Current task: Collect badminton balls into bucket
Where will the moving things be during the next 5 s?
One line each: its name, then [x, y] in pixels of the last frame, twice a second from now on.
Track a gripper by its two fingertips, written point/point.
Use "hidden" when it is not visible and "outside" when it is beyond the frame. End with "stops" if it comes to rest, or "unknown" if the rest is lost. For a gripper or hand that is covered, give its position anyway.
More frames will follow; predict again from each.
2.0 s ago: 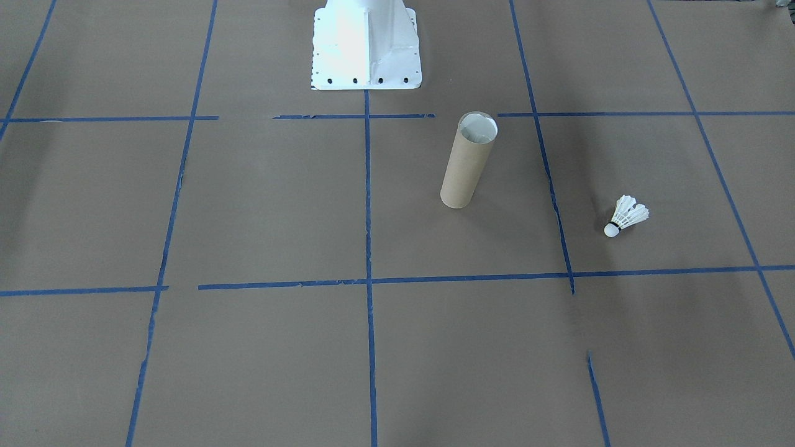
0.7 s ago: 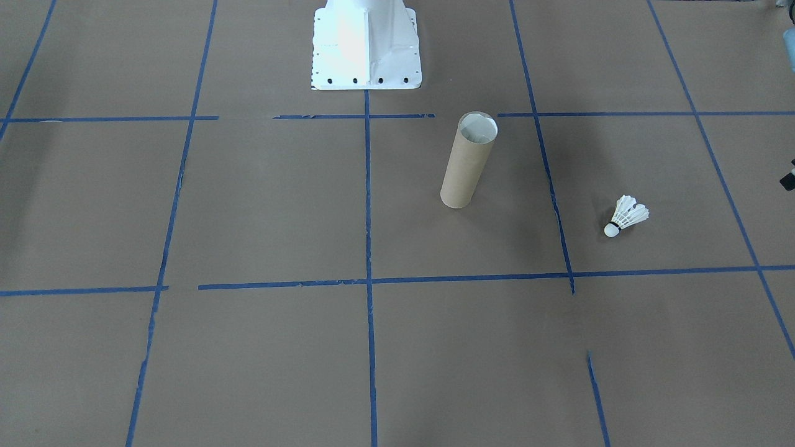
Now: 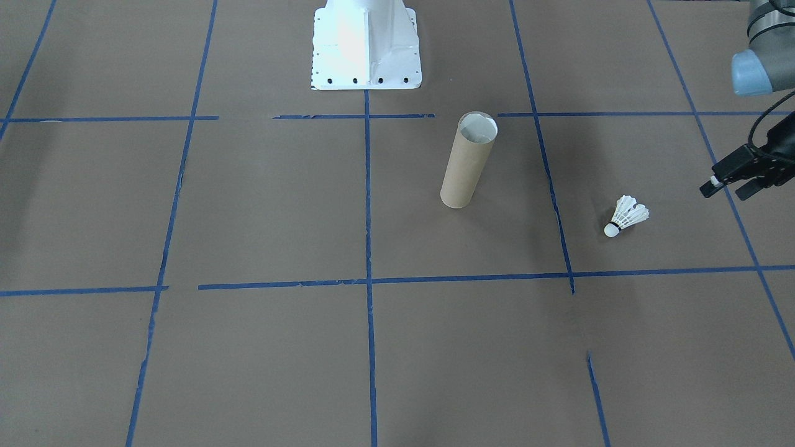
white feather shuttlecock: [626, 216] [626, 216] [626, 216] [626, 216] [626, 216] [627, 216] [627, 215] [619, 198] [607, 175] [595, 152] [597, 131]
black two-finger gripper: [703, 192]/[740, 196] [681, 195]/[709, 195] [660, 199]/[680, 195] [641, 204]/[654, 201] [621, 210]/[629, 207] [623, 210]/[629, 209] [624, 210]/[629, 211] [616, 194]/[620, 195] [603, 171]/[607, 172] [591, 148]/[594, 150] [590, 123]/[593, 125]

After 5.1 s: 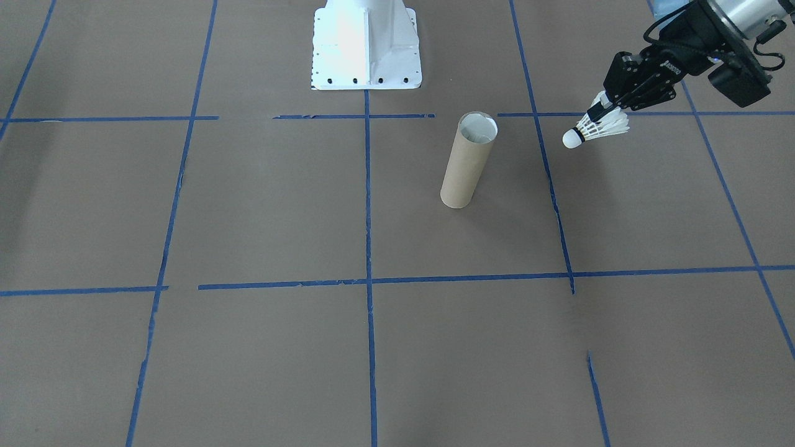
white feather shuttlecock: [598, 125] [577, 102] [556, 78] [534, 67] [510, 73] [497, 79] [497, 86] [497, 94] [493, 98] [487, 104] [483, 115]
black two-finger gripper: [590, 115]/[594, 118] [566, 91]/[570, 93] [543, 67]/[546, 69] [518, 58]/[522, 59] [493, 68]/[497, 68] [478, 77]/[482, 77] [478, 85]/[481, 84] [477, 93]/[481, 92] [474, 99]/[478, 97] [467, 101]/[480, 100] [459, 102]/[494, 100]

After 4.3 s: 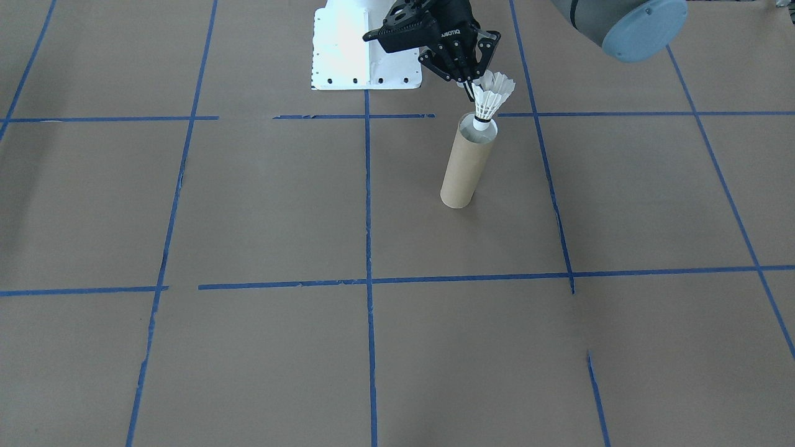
white feather shuttlecock: [489, 99] [485, 111] [480, 122] [476, 132] stops
black two-finger gripper: [471, 101]/[475, 99] [463, 101]/[488, 100] [454, 102]/[502, 100] [456, 111]/[524, 110] [517, 166]/[588, 173] [606, 210]/[677, 221] [696, 230]/[764, 240] outside outside outside outside

